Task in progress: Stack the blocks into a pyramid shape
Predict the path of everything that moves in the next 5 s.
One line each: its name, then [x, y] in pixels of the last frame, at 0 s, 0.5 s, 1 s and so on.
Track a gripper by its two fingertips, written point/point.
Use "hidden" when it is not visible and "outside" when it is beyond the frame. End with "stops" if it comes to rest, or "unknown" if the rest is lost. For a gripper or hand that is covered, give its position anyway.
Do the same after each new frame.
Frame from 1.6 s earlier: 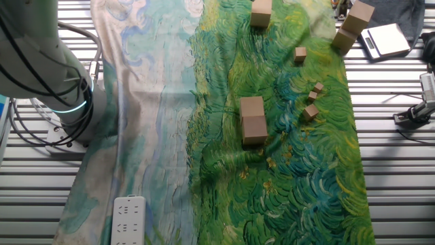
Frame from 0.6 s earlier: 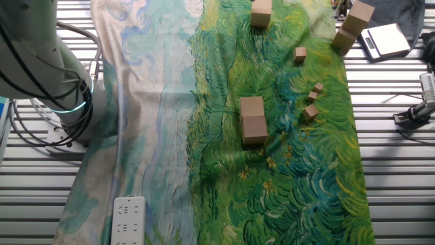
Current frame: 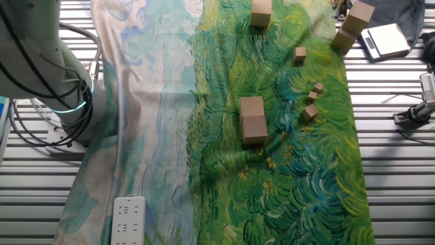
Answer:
gripper: outside outside outside outside [259, 3]/[283, 3] [256, 5]/[280, 5] [250, 3]/[277, 4] [246, 1]/[276, 3] [244, 2]/[274, 3] [243, 5]/[273, 5] [245, 9]/[269, 9]

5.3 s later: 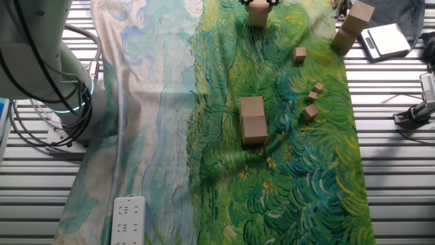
large wooden cube: [258, 13] [259, 9] [259, 9] [261, 16] [261, 22] [260, 24] stops
gripper: [247, 9]/[267, 11] [249, 6]/[267, 8] [252, 3]/[271, 5] [252, 14]/[271, 14] [250, 22]/[269, 22] [249, 22]/[269, 23] [249, 22]/[268, 23] [249, 22]/[268, 23] [250, 20]/[269, 24] [250, 20]/[268, 25] [251, 29]/[270, 32]

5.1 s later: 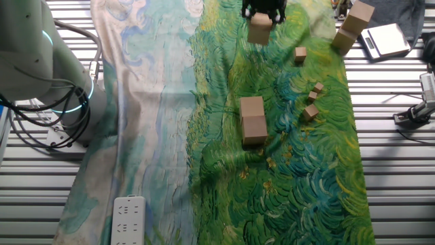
large wooden cube: [260, 29] [257, 48] [255, 68] [253, 78] [251, 83] [250, 87] [250, 89] stops
gripper: [251, 29]/[270, 32] [250, 50]/[270, 51] [245, 69]/[265, 68] [242, 77]/[262, 76] [240, 82]/[260, 81] [240, 85]/[260, 84] [240, 88]/[260, 86] stops

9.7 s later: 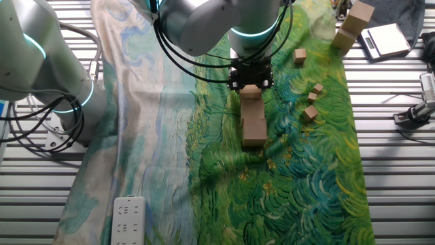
gripper: [240, 91]/[260, 91] [240, 91]/[260, 91] [240, 91]/[260, 91] [240, 91]/[260, 91] [240, 91]/[260, 90] [238, 75]/[266, 75] [240, 71]/[274, 73] [246, 65]/[271, 68] [252, 66]/[260, 67] [255, 68]/[255, 68] [254, 78]/[254, 78]

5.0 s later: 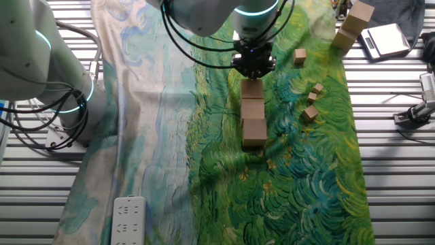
gripper: [253, 79]/[253, 79] [252, 82]/[252, 82] [253, 75]/[253, 75] [260, 69]/[260, 69] [270, 64]/[270, 64] [271, 64]/[271, 64] [291, 62]/[291, 62] [301, 57]/[301, 57] [305, 50]/[305, 50] [306, 50]/[307, 50] [300, 52]/[313, 51]

